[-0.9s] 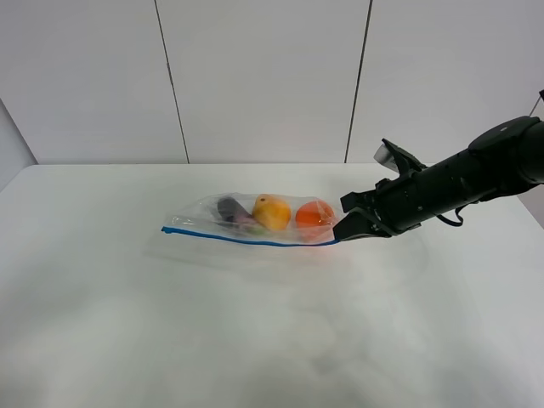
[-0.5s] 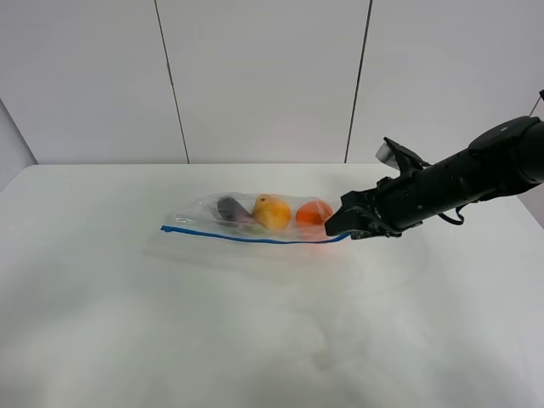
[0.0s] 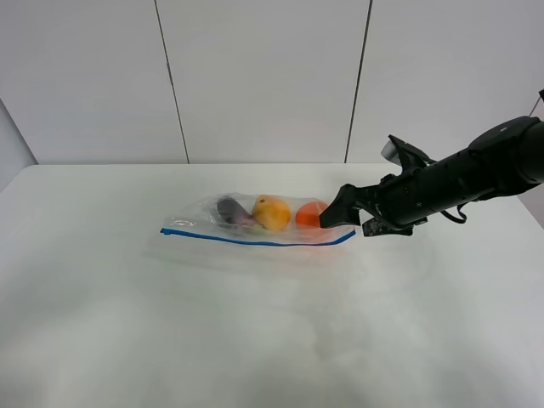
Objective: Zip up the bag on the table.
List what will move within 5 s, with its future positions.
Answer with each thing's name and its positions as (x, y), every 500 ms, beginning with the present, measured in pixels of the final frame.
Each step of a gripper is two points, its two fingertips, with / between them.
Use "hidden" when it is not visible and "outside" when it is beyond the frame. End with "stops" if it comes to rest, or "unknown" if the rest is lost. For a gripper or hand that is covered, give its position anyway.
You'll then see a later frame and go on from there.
clear zip bag with blue zipper, holding produce: (259, 222) (260, 223) (276, 242) (283, 252) (284, 257) stops
black robot gripper: (321, 224)/(365, 234) (331, 231)/(375, 233) (358, 230)/(382, 234) (372, 230)/(387, 235) (376, 232)/(390, 235) (385, 232)/(397, 233) (428, 191)/(445, 195) (466, 151)/(487, 159) outside outside outside

